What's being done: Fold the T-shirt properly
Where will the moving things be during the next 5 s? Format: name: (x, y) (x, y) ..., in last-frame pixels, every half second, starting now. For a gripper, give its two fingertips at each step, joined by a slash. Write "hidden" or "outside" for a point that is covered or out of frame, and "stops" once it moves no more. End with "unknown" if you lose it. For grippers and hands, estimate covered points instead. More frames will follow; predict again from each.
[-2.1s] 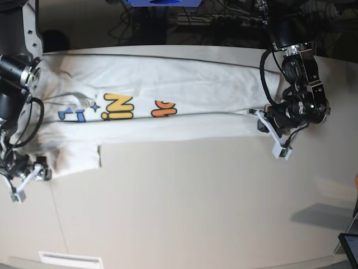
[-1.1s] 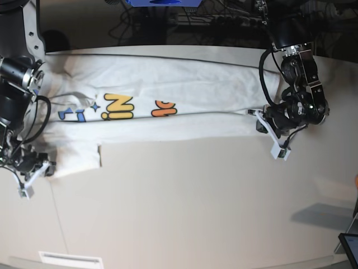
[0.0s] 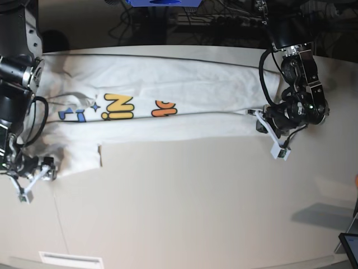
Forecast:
white printed T-shirt: (142, 103) (142, 103) (142, 103) (142, 103) (143, 102) (143, 99) (144, 96) (145, 94) stops
robot's left gripper: (257, 124)/(256, 124) (258, 124)/(257, 124) (258, 124)/(257, 124) (257, 124)/(256, 123) (260, 125)/(259, 125) (267, 120)/(266, 119) (268, 117)/(267, 117) (269, 109)/(268, 109) (260, 107)/(259, 106) (260, 104)/(259, 104) (272, 96)/(271, 95)
robot's right gripper: (55, 177)/(36, 175) (65, 179)/(47, 177) (54, 175)/(53, 175) (52, 175)/(51, 175) (42, 168)/(41, 169) (47, 146)/(46, 147) (49, 132)/(47, 132) (63, 124)/(62, 124) (38, 108)/(37, 108) (34, 97)/(33, 97) (35, 95)/(34, 95)

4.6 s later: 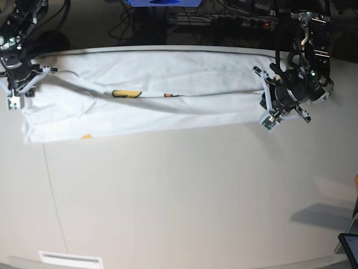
white printed T-shirt: (145, 92) (146, 91) (147, 90) (147, 89) (148, 88) (148, 88) (148, 88) (148, 88) (133, 100) (119, 113) (105, 122)
robot's left gripper: (263, 102)/(262, 101) (275, 97)/(274, 96) (266, 87)/(265, 86) (268, 92)/(261, 80) (250, 93)/(250, 93) (279, 100)/(279, 99) (303, 105)/(302, 105) (274, 97)/(274, 97) (252, 80)/(252, 80) (234, 104)/(234, 104) (186, 120)/(186, 120)
robot's right gripper: (35, 94)/(34, 94) (35, 94)/(34, 95) (35, 92)/(34, 92) (38, 88)/(37, 88) (37, 89)/(36, 89) (37, 80)/(27, 79) (17, 104)/outside (44, 98)/(43, 98) (48, 91)/(47, 91) (35, 108)/(35, 108) (16, 121)/(15, 121)

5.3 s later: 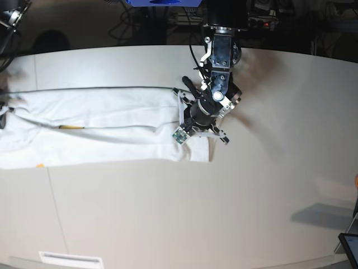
robot's left gripper: (187, 122)/(187, 122) (218, 123)/(218, 123) (207, 144)/(207, 143) (206, 133)/(206, 133) (198, 112)/(197, 112) (211, 102)/(211, 102) (190, 136)/(176, 120) (195, 121)/(182, 103) (189, 111)/(181, 99) (191, 105)/(191, 105) (204, 101)/(204, 101)

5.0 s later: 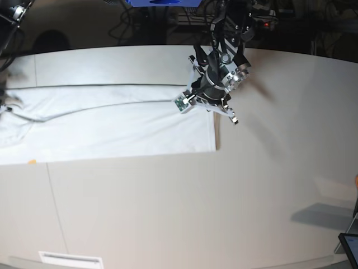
white printed T-shirt: (95, 122) (97, 118) (99, 118) (102, 117) stops
robot's left gripper: (204, 101)/(204, 101) (219, 98)/(219, 97) (222, 117)/(208, 94) (214, 133)/(198, 115) (225, 127)/(225, 127) (265, 125)/(255, 121) (276, 119)/(255, 112) (247, 110)/(229, 104) (232, 117)/(213, 114) (214, 124)/(196, 119) (206, 117)/(205, 117)
robot's right gripper: (0, 119)/outside (2, 120)/(1, 120) (2, 121)/outside outside (10, 135)/(8, 135) (16, 121)/(14, 121) stops

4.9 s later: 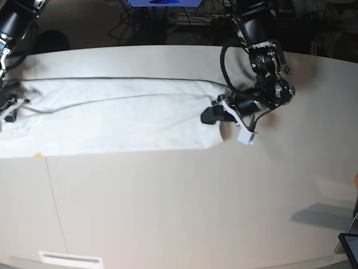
white printed T-shirt: (102, 116) (101, 120) (80, 120) (67, 119) (60, 118) (58, 118) (59, 118) (59, 118) (59, 118) (59, 118) (68, 120)
robot's left gripper: (204, 117)/(203, 117) (206, 132)/(204, 132) (150, 138)/(148, 138) (103, 131)/(102, 130) (79, 139)/(77, 138) (77, 137)/(76, 136) (69, 142)/(63, 134) (77, 147)/(74, 141) (91, 124)/(91, 124) (97, 103)/(97, 103) (114, 107)/(114, 107)
robot's right gripper: (16, 120)/(15, 120) (17, 119)/(15, 119) (17, 118)/(15, 118) (17, 118)/(15, 117) (17, 118)/(15, 118) (17, 118)/(15, 118) (17, 118)/(15, 118) (17, 117)/(15, 117) (17, 117)/(15, 117) (17, 117)/(15, 117) (28, 113)/(27, 113)

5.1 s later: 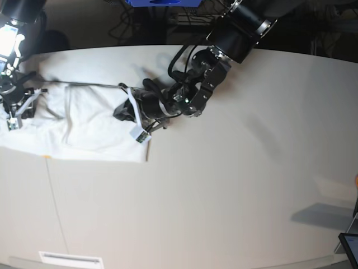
white printed T-shirt: (70, 120) (91, 117) (113, 110) stops
robot's left gripper: (119, 109)/(119, 109) (145, 107)/(145, 107) (171, 97)/(171, 97) (181, 102)/(181, 102) (239, 106)/(239, 106) (237, 99)/(237, 99) (244, 103)/(244, 103) (240, 106)/(240, 106) (238, 106)/(238, 106) (220, 112)/(220, 111) (217, 110)/(217, 110)
robot's right gripper: (34, 114)/(31, 114) (40, 117)/(31, 119) (41, 126)/(32, 129) (8, 119)/outside (10, 121)/outside (17, 121)/(8, 115) (19, 113)/(9, 108) (28, 109)/(17, 104) (46, 119)/(32, 115) (49, 112)/(36, 108) (57, 110)/(50, 107)

